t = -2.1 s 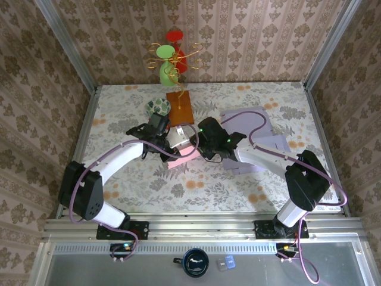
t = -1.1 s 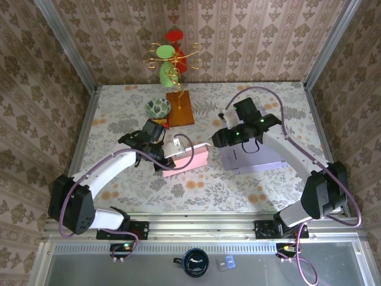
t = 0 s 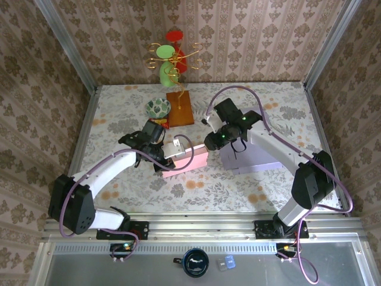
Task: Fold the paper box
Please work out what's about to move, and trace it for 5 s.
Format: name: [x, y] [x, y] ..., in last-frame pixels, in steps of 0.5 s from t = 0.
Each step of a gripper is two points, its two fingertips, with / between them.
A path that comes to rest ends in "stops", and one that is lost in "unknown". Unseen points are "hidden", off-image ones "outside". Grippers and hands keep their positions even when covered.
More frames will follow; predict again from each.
robot's left gripper: [173, 160]/[174, 166] [173, 160]/[175, 165] [173, 160]/[175, 165] [173, 159]/[175, 164] [174, 157]/[176, 163] [174, 156]/[177, 162] [175, 157]/[177, 163] [172, 151]/[178, 160] [160, 145]/[169, 152] [150, 153]/[157, 155] [151, 150]/[159, 152]

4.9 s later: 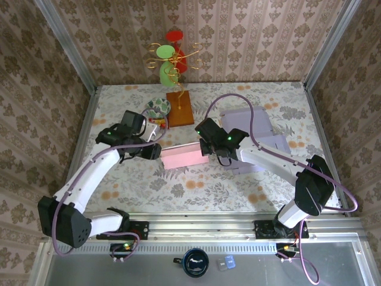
robot's left gripper: [151, 150]/[158, 152] [154, 151]/[159, 152] [157, 152]/[159, 153] [158, 151]/[159, 151] [160, 152]/[161, 152] [161, 154]/[161, 154] [161, 156]/[162, 156] stops
robot's right gripper: [209, 143]/[209, 143] [209, 144]/[210, 143] [209, 144]/[210, 143] [209, 143]/[209, 143] [209, 143]/[209, 143] [209, 143]/[209, 143] [209, 143]/[209, 143] [209, 144]/[209, 144] [207, 143]/[219, 145] [208, 141]/[214, 155] [208, 142]/[211, 152]

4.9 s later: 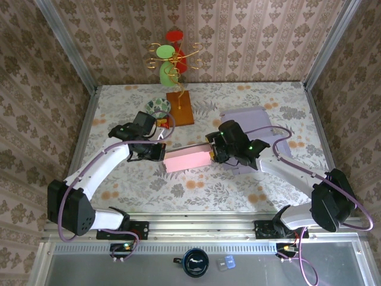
robot's left gripper: [163, 157]/[163, 157] [161, 157]/[164, 157] [156, 154]/[160, 150] [160, 153]/[163, 149] [160, 159]/[163, 155] [161, 159]/[163, 156] [161, 159]/[163, 156] [162, 159]/[163, 157] [163, 159]/[164, 158] [164, 160]/[166, 159] [158, 163]/[162, 161]
robot's right gripper: [207, 140]/[210, 152] [208, 143]/[210, 151] [208, 144]/[210, 151] [208, 144]/[210, 151] [208, 145]/[210, 152] [209, 145]/[213, 154] [210, 142]/[214, 151] [210, 147]/[213, 154] [212, 137]/[217, 152] [204, 143]/[208, 155] [198, 143]/[200, 151]

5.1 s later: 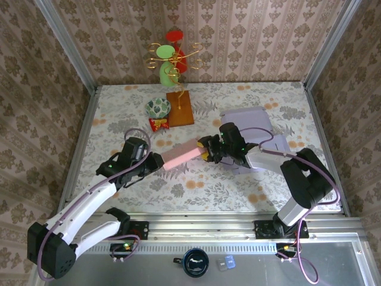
pink paper box: [183, 154] [183, 159] [183, 160] [178, 161] [160, 166] [143, 168] stops
lavender box blank with white inside: [252, 142] [252, 142] [252, 142] [252, 142] [252, 142] [252, 142] [252, 142] [252, 142] [243, 142] [227, 143] [227, 144]
robot's left gripper: [158, 163]/[162, 161] [155, 168]/[159, 165] [159, 147]/[164, 148] [159, 148]/[163, 149] [155, 150]/[158, 150] [151, 156]/[155, 155] [194, 155]/[199, 153] [219, 147]/[224, 145] [209, 150]/[215, 148] [192, 160]/[197, 154] [194, 163]/[197, 156]
robot's right gripper: [197, 145]/[200, 153] [202, 158]/[211, 168] [200, 146]/[211, 146] [197, 153]/[206, 153] [175, 162]/[182, 163] [165, 158]/[175, 159] [238, 140]/[246, 147] [261, 149]/[265, 159] [246, 152]/[251, 160] [227, 147]/[230, 156] [242, 137]/[245, 146]

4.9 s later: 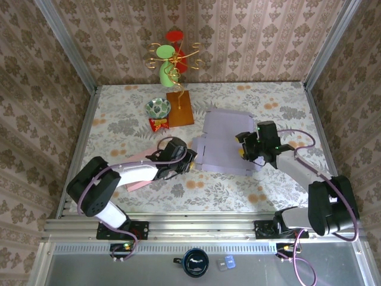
lavender box blank with white inside: [227, 144] [227, 144] [227, 143] [227, 142] [227, 141] [228, 137] [230, 133] [228, 129] [231, 127] [234, 127] [238, 128]
robot's left gripper: [192, 162]/[195, 155] [196, 163]/[198, 156] [195, 161]/[197, 155] [196, 159]/[197, 156] [195, 156]/[195, 156] [198, 147]/[198, 146] [199, 146]/[199, 146] [200, 146]/[200, 145] [192, 141]/[195, 135] [186, 132]/[193, 132] [204, 121]/[216, 131]
robot's right gripper: [236, 139]/[239, 149] [252, 122]/[255, 130] [250, 130]/[254, 138] [249, 130]/[253, 137] [250, 126]/[254, 134] [231, 148]/[236, 161] [222, 149]/[224, 163] [223, 149]/[224, 151] [233, 127]/[233, 127] [249, 105]/[249, 106] [248, 108]/[248, 109]

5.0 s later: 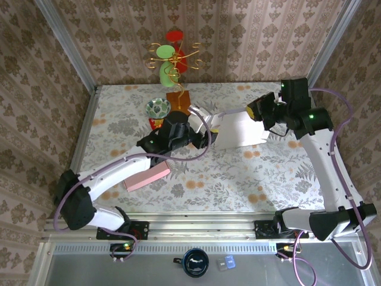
lavender box blank with white inside: [238, 127] [237, 129] [235, 130] [234, 132] [232, 134] [231, 136] [230, 137] [230, 138] [229, 138] [230, 142] [232, 145]
robot's left gripper: [204, 121]/[216, 131] [216, 120]/[219, 124] [218, 129]/[219, 130] [211, 133]/[211, 134] [210, 134]/[211, 134] [208, 133]/[209, 134] [207, 134]/[207, 135] [206, 135]/[207, 136] [206, 135]/[207, 136] [196, 131]/[206, 138] [182, 137]/[189, 138]
robot's right gripper: [248, 108]/[248, 109] [248, 109]/[248, 110] [242, 99]/[244, 105] [236, 100]/[239, 111] [230, 103]/[232, 108] [231, 104]/[232, 107] [231, 105]/[231, 107] [230, 105]/[231, 108] [230, 106]/[230, 107] [235, 113]/[235, 113] [233, 117]/[233, 118]

